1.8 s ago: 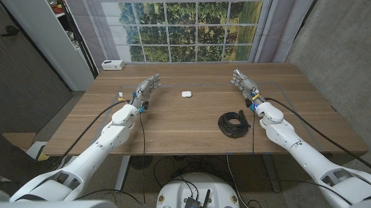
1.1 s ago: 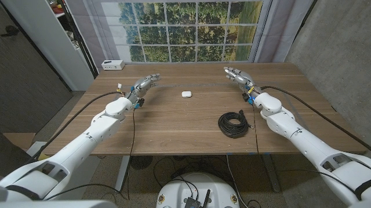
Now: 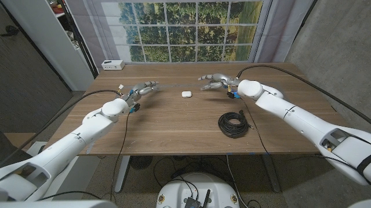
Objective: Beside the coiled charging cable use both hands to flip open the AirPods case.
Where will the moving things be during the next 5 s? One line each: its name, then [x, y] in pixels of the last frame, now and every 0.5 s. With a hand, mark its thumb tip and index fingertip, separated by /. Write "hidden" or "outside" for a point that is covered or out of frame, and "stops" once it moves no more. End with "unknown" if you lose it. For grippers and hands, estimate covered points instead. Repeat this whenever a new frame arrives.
white AirPods case: [187, 94] [187, 94] [187, 94] [187, 94] [187, 94] [187, 95] [187, 96] [183, 90] [181, 85] [178, 82] [177, 82]
left robot hand: [157, 88]/[158, 83] [158, 90]/[159, 84] [160, 92]/[161, 86] [161, 93]/[162, 87] [161, 93]/[162, 87] [162, 92]/[164, 86] [164, 88]/[167, 83] [169, 85]/[170, 81] [172, 83]/[174, 81] [174, 82]/[176, 81] [176, 82]/[177, 80]
right robot hand: [201, 89]/[198, 79] [197, 92]/[192, 84] [194, 95]/[189, 86] [191, 96]/[187, 87] [190, 96]/[185, 90] [190, 97]/[186, 91] [190, 98]/[187, 92] [187, 93]/[183, 86] [186, 87]/[180, 80] [182, 86]/[177, 78] [180, 85]/[175, 77]

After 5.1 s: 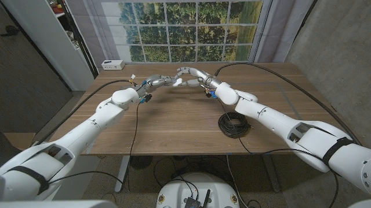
white AirPods case: [177, 82] [177, 83] [177, 83] [175, 79] [175, 76] stops
left robot hand: [176, 81]/[177, 80] [176, 81]/[177, 80] [175, 81]/[176, 79] [174, 77]/[173, 75] [174, 75]/[172, 72] stops
right robot hand: [179, 85]/[175, 77] [177, 85]/[173, 77] [178, 82]/[175, 73] [181, 77]/[181, 71] [179, 78]/[180, 73] [177, 78]/[180, 74] stops

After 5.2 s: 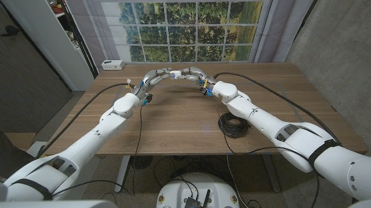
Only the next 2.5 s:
robot's left hand: [176, 74] [175, 74] [174, 75] [175, 82] [176, 80] [174, 77]
robot's right hand: [173, 77] [174, 78] [175, 79] [177, 74] stops

